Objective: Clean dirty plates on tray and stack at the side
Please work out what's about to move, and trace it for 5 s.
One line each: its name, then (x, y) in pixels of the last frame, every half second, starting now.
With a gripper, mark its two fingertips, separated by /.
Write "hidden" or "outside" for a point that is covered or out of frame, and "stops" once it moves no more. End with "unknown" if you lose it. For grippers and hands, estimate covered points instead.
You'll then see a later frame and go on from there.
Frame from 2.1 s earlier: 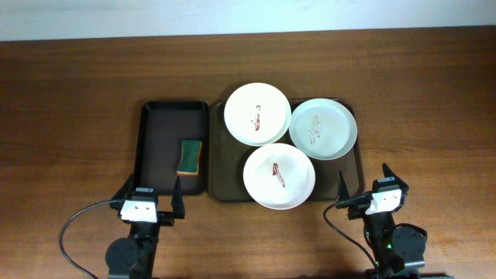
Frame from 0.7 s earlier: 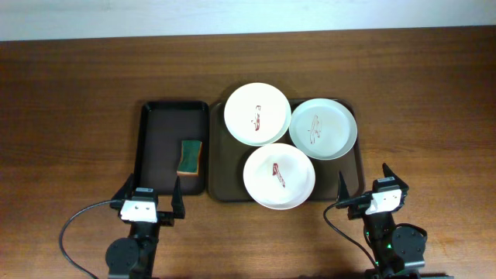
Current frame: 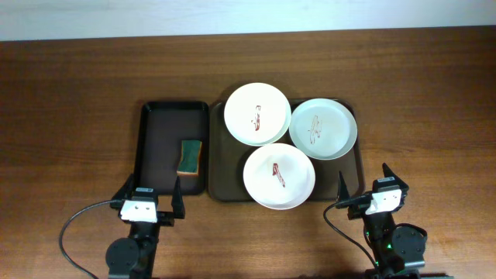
robot's left gripper: (135, 175)/(177, 178) (138, 181)/(179, 184) (141, 168)/(182, 172) (152, 167)/(191, 170) (164, 137)/(194, 140) (178, 156)/(199, 157) (191, 161)/(191, 161) (183, 152)/(183, 152) (183, 157)/(183, 157) (185, 165)/(185, 165) (181, 157)/(193, 158)
robot's right gripper: (341, 173)/(382, 166) (341, 174)/(381, 169) (335, 168)/(373, 161) (320, 158)/(355, 155) (314, 158)/(348, 156) (314, 158)/(348, 156) (314, 158)/(348, 156) (315, 155)/(346, 153) (310, 170)/(332, 172) (303, 175)/(316, 176) (310, 176)/(316, 176)

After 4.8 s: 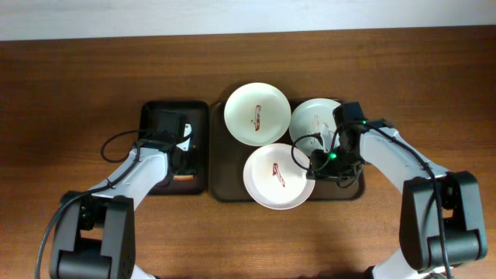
green and orange sponge: (184, 163) (186, 159) (186, 158) (178, 122) (168, 96) (159, 87) (152, 84) (151, 83) (165, 91) (181, 125) (187, 141)
robot's left gripper: (180, 163)/(192, 163) (184, 155)/(191, 155) (187, 155)/(187, 155) (180, 121)/(180, 121) (170, 95)/(170, 95) (160, 84)/(160, 84) (151, 81)/(151, 81) (150, 81)/(150, 81) (168, 94)/(168, 94) (182, 130)/(182, 130) (185, 144)/(185, 144)

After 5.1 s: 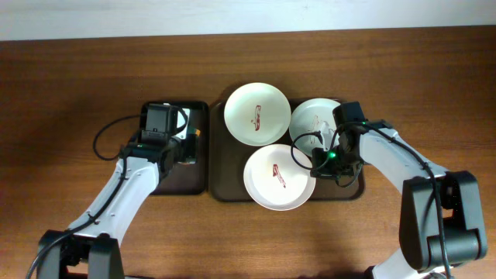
green and orange sponge: (188, 143) (261, 143) (290, 168) (275, 167) (259, 146) (197, 153) (186, 159) (187, 157) (187, 156) (187, 160) (187, 160)
robot's left gripper: (190, 145)/(190, 145) (263, 141)/(263, 141) (292, 168)/(292, 168) (274, 167)/(274, 167) (257, 145)/(257, 145) (179, 147)/(179, 147) (171, 155)/(191, 156) (178, 152)/(187, 152) (173, 155)/(192, 156) (183, 164)/(190, 165) (173, 165)/(199, 166)
robot's right gripper: (312, 175)/(312, 175) (312, 175)/(312, 175) (312, 175)/(312, 175) (311, 175)/(311, 175) (311, 175)/(311, 175) (311, 175)/(311, 175) (311, 176)/(311, 176) (311, 176)/(311, 176) (311, 177)/(312, 177) (311, 177)/(312, 177) (320, 160)/(320, 160)

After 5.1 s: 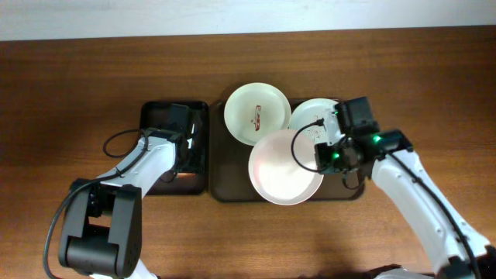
green and orange sponge: (187, 160) (187, 160) (187, 160) (187, 158) (188, 153) stops
pale pink plate: (286, 167) (286, 153) (288, 141) (312, 130) (365, 126) (394, 133) (400, 145) stops
cream white plate: (257, 114) (257, 114) (257, 114) (257, 114) (257, 114) (257, 114) (257, 114) (257, 114) (257, 114) (255, 121) (249, 140)
robot's left gripper: (173, 165)/(199, 166) (173, 165)/(200, 166) (173, 165)/(200, 166) (177, 153)/(201, 154) (184, 142)/(198, 142) (179, 160)/(197, 161) (175, 161)/(201, 162) stops
robot's right gripper: (321, 159)/(322, 159) (315, 144)/(316, 143) (314, 126)/(315, 126) (339, 124)/(339, 124) (405, 137)/(405, 137) (428, 160)/(428, 160) (384, 131)/(395, 142) (294, 137)/(310, 140) (269, 139)/(285, 146) (271, 144)/(277, 147) (277, 157)/(278, 158)

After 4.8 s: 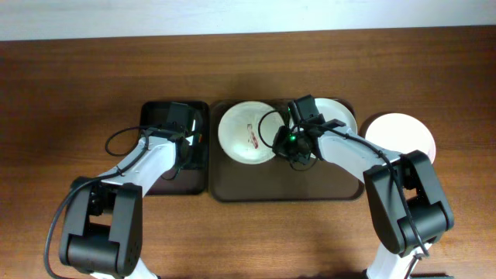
green and orange sponge: (191, 150) (189, 152) (188, 152) (183, 117) (172, 100) (165, 92) (171, 110) (186, 143) (193, 151) (246, 143) (253, 154)
cream white plate: (251, 133) (246, 152) stops
robot's left gripper: (174, 161)/(202, 161) (177, 150)/(203, 151) (190, 150)/(190, 150) (184, 117)/(184, 117) (175, 97)/(175, 97) (166, 90)/(166, 90) (167, 92)/(167, 92) (185, 138)/(185, 138) (196, 146)/(196, 146) (249, 142)/(249, 142) (262, 157)/(262, 157)
robot's right gripper: (275, 151)/(277, 152) (276, 161)/(278, 161) stops

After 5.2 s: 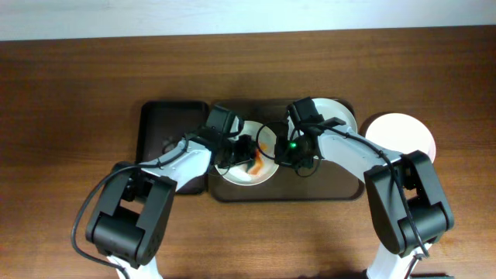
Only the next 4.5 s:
green and orange sponge: (257, 159) (226, 145) (196, 136) (192, 154) (191, 157) (191, 156) (186, 151) (185, 154) stops
cream white plate: (246, 153) (246, 153) (246, 153) (246, 153) (246, 153) (246, 153) (246, 153) (253, 152) (263, 148) (276, 140)
robot's left gripper: (254, 156)/(254, 156) (228, 141)/(228, 141) (193, 132)/(193, 132) (180, 155)/(194, 154) (178, 147)/(198, 145) (190, 143)/(190, 143) (177, 149)/(198, 148) (179, 165)/(187, 164) (171, 148)/(189, 147) (169, 146)/(195, 144)
robot's right gripper: (276, 162)/(278, 162) (276, 162)/(278, 163) (276, 162)/(278, 163) (277, 163)/(278, 164) (273, 162)/(279, 164) (273, 163)/(279, 164) (273, 163)/(280, 164) (277, 164)/(278, 164) (294, 152)/(294, 152) (308, 130)/(308, 130)

